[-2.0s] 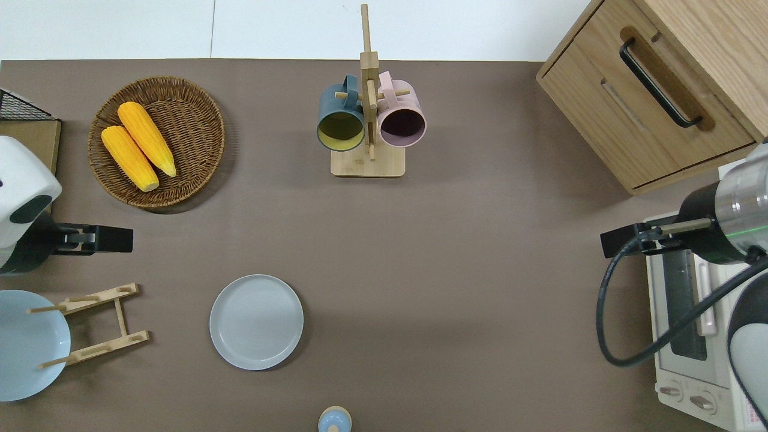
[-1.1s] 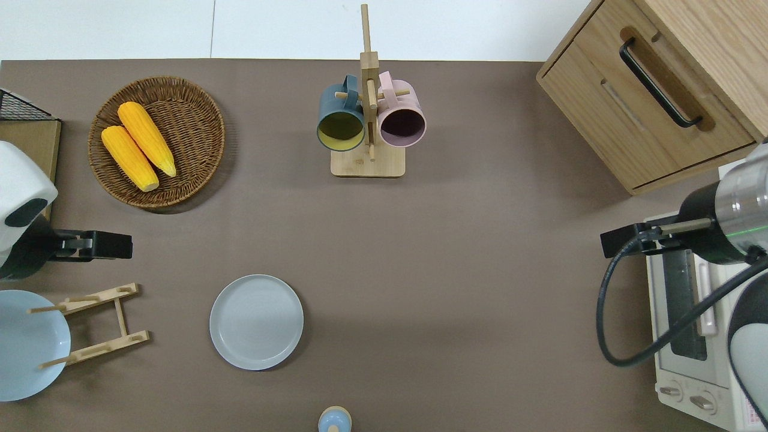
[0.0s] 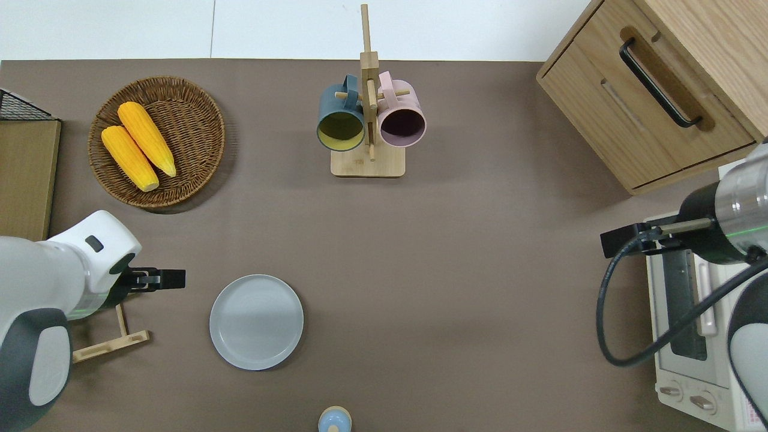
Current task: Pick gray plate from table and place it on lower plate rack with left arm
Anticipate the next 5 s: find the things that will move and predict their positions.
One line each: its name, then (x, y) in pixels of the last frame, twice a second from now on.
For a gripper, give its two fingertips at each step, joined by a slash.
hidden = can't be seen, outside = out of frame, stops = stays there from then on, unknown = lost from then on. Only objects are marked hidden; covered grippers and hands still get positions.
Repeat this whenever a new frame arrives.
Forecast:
gray plate: (257, 322) (257, 322) (257, 322) (257, 322) (257, 322) (260, 322) (268, 320) (275, 308) (274, 303) (268, 302) (260, 304)
robot's left gripper: (179, 280)/(125, 282) (202, 287)/(153, 290) (221, 297)/(175, 300) (241, 299)/(197, 303) (252, 298)/(209, 302) (253, 299)/(213, 303) (240, 299)/(230, 300) (238, 300)/(235, 300) (235, 300)/(232, 300) (228, 303)/(226, 303) (216, 308)/(214, 308)

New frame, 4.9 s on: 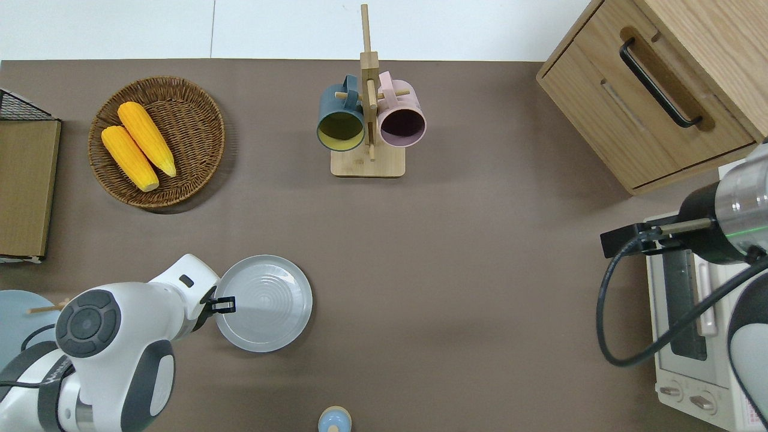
gray plate: (263, 302) (254, 310) (239, 313) (218, 301) (178, 292) (113, 285) (55, 284) (30, 295) (26, 306) (41, 312) (59, 316)
robot's left gripper: (219, 306)/(217, 306) (209, 313)/(208, 314) (188, 318)/(186, 318) (161, 306)/(159, 307) (123, 299)/(120, 300) (47, 293)/(44, 293) outside outside outside outside (6, 327)/(3, 327)

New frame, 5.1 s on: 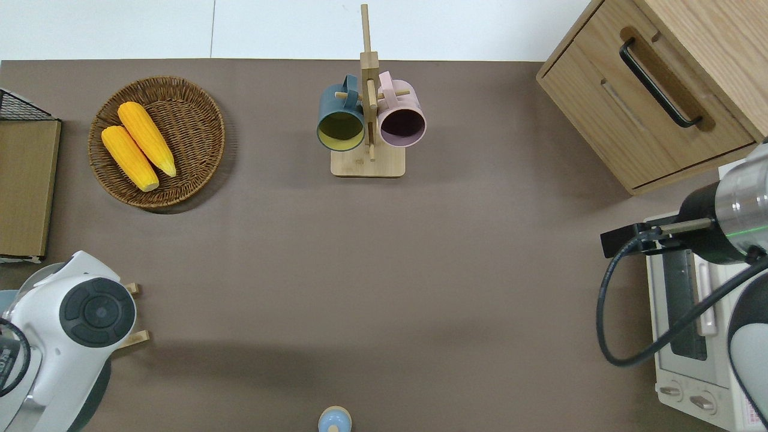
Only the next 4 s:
gray plate: (64, 317) (77, 317) (85, 322) stops
robot's left gripper: (11, 328)/(8, 328) (23, 330)/(21, 331) (34, 329)/(20, 332) (63, 323)/outside (82, 307)/(13, 321) (136, 238)/(70, 260) (170, 224)/(104, 248) (187, 240)/(120, 250) (182, 250)/(114, 253)

